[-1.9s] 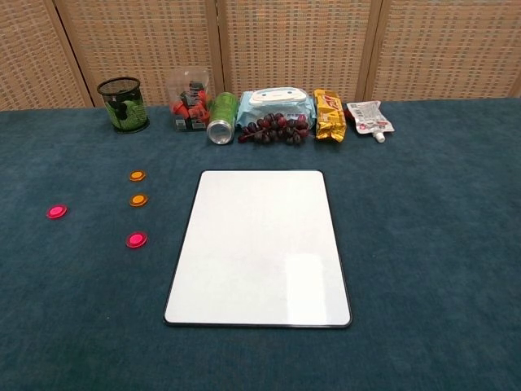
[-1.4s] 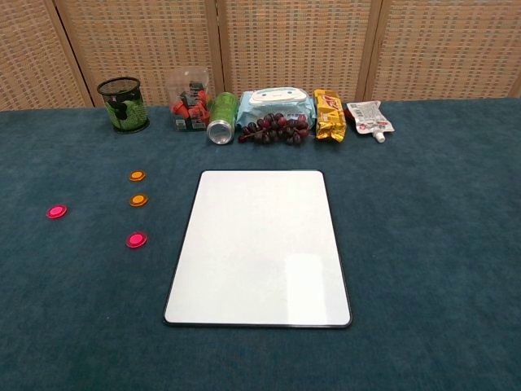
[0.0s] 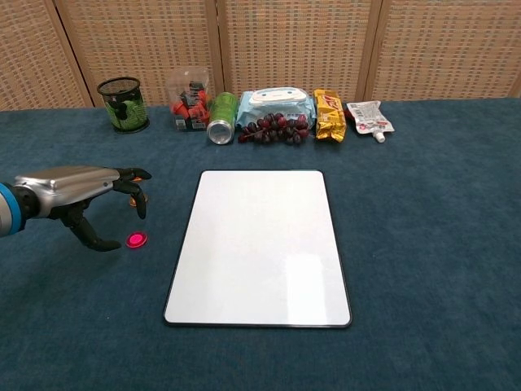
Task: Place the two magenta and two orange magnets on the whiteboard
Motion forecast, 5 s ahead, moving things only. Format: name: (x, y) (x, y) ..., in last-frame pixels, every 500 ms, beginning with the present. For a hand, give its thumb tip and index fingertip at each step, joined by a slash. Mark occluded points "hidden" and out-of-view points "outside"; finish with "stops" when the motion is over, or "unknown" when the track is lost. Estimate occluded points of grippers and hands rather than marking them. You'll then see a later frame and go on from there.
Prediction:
magenta round magnet: (136, 239) (136, 239) (134, 240) (157, 206) (195, 197) (211, 196) stops
orange round magnet: (138, 200) (138, 200) (138, 200) (138, 200) (138, 200) (138, 200) (138, 200) (138, 200) (138, 201) (141, 202) (169, 199)
silver and black robot hand: (119, 244)/(142, 217) (132, 252)/(153, 225) (132, 253)/(143, 234) (154, 217)/(164, 199) (190, 201)/(204, 173) (187, 192)/(206, 152) (134, 194)/(153, 161) (115, 204)/(130, 181) (127, 212)/(139, 192) (134, 211)/(142, 194) (162, 208)/(171, 191)

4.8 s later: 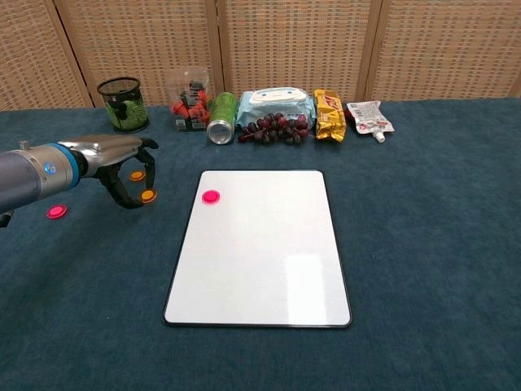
orange round magnet: (147, 195) (200, 204) (223, 239) (225, 256) stops
orange round magnet: (137, 175) hidden hidden hidden (137, 175) (137, 175) (137, 175) (137, 175) (137, 176) (137, 175) (174, 167)
silver and black robot hand: (142, 204)/(149, 188) (194, 214)/(204, 195) (217, 250)/(225, 231) (194, 242)/(233, 178) (133, 178)/(154, 144) (116, 173)/(128, 152) (129, 179)/(138, 160) (133, 184)/(140, 169) (133, 185)/(138, 169) (134, 183)/(138, 168) (169, 175)/(176, 160)

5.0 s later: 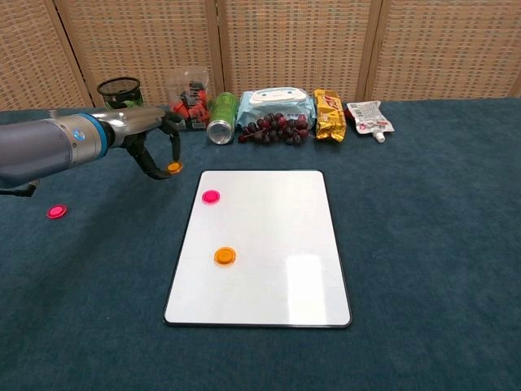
orange round magnet: (174, 167) (239, 217) (265, 243) (278, 257) stops
silver and black robot hand: (169, 175)/(176, 160) (232, 226)/(245, 208) (257, 253)/(270, 234) (268, 262)/(285, 239) (262, 249)/(282, 223) (113, 204)/(133, 179) (25, 213)/(44, 187) (31, 218)/(47, 195) (42, 218)/(57, 195) (50, 222)/(64, 201) (46, 220)/(54, 203)

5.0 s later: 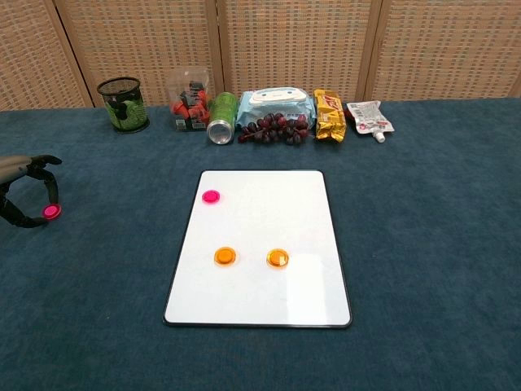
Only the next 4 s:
magenta round magnet: (51, 211) (108, 174) (217, 169) (245, 186) (243, 189) (242, 192) (245, 196) stops
silver and black robot hand: (46, 220)/(54, 203) (103, 183)/(112, 166) (212, 178)/(219, 161) (242, 195)/(246, 179) (240, 198)/(244, 182) (239, 201)/(243, 184) (242, 203)/(248, 183) (247, 199)/(259, 149) (158, 160)/(174, 77)

